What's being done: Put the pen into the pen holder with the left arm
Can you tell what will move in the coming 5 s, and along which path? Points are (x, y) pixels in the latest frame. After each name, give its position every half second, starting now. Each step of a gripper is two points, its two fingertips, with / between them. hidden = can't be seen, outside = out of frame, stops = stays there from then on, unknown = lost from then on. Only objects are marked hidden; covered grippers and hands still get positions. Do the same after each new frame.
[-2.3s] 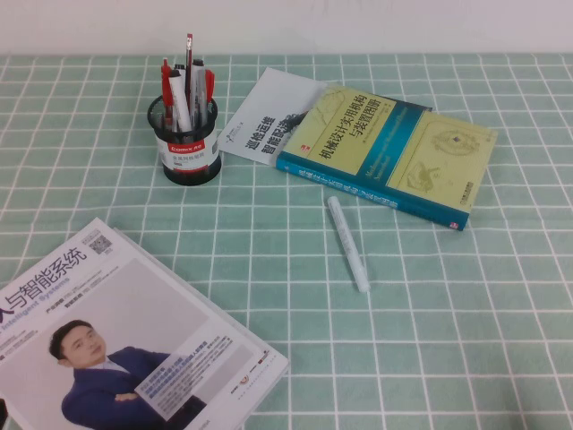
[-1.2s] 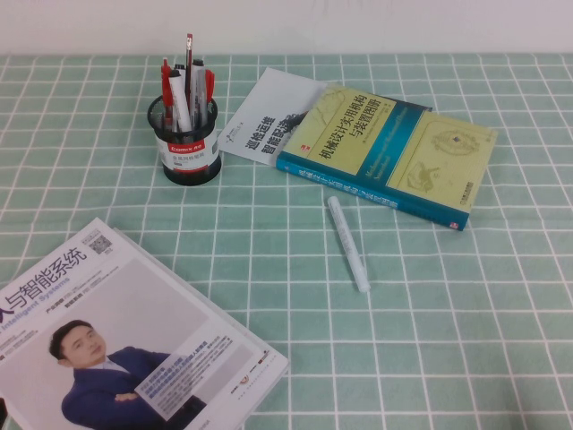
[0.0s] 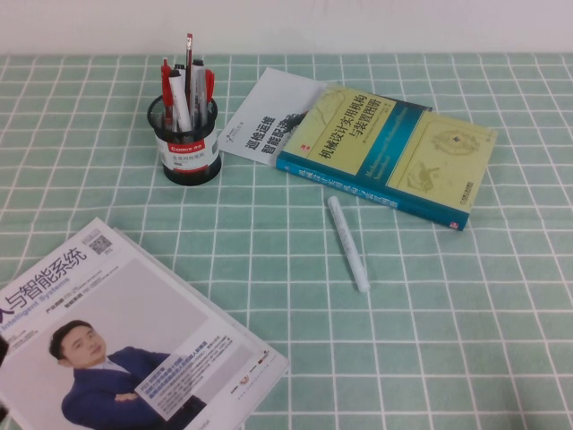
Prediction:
white marker pen: (348, 244) (348, 244) (348, 244) (348, 244) (348, 244) (348, 244) (347, 244) (343, 244) (338, 244) (342, 208) (338, 115)
robot's left gripper: outside (61, 278)/(61, 278) (212, 245)/(212, 245) (340, 226)/(340, 226) (352, 219)/(370, 222) (330, 223)/(357, 223) (327, 238)/(353, 238) (328, 245)/(353, 245) (333, 247)/(344, 249) (338, 210)/(347, 212) (333, 116)/(343, 119)

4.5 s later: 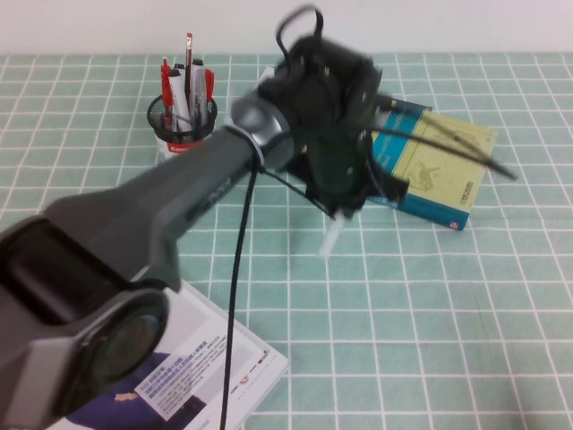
white marker pen: (342, 208) (338, 115) (244, 93) (204, 69) (197, 72) (190, 74) (192, 89) (195, 103) (197, 115) stops
robot's left gripper: (338, 210)/(347, 212) (333, 116)/(343, 119) (239, 97)/(249, 100) (202, 73)/(212, 73) (187, 56)/(196, 56) (185, 69)/(194, 70) (181, 75)/(190, 76) (179, 78)/(189, 78) (168, 57)/(186, 57) (156, 21)/(157, 21) (71, 187)/(71, 187)

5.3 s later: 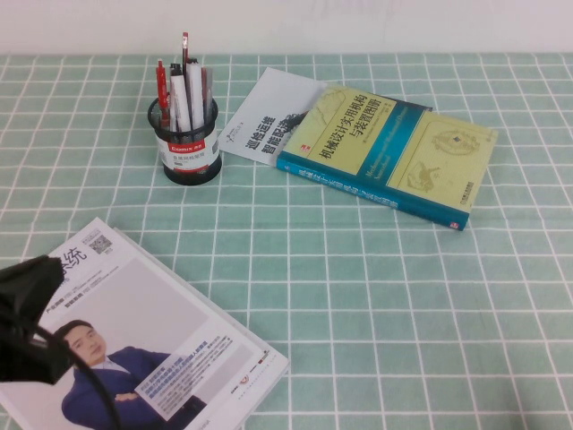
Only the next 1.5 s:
robot's left gripper: (57, 269)/(57, 269) (8, 281)/(8, 281) outside outside

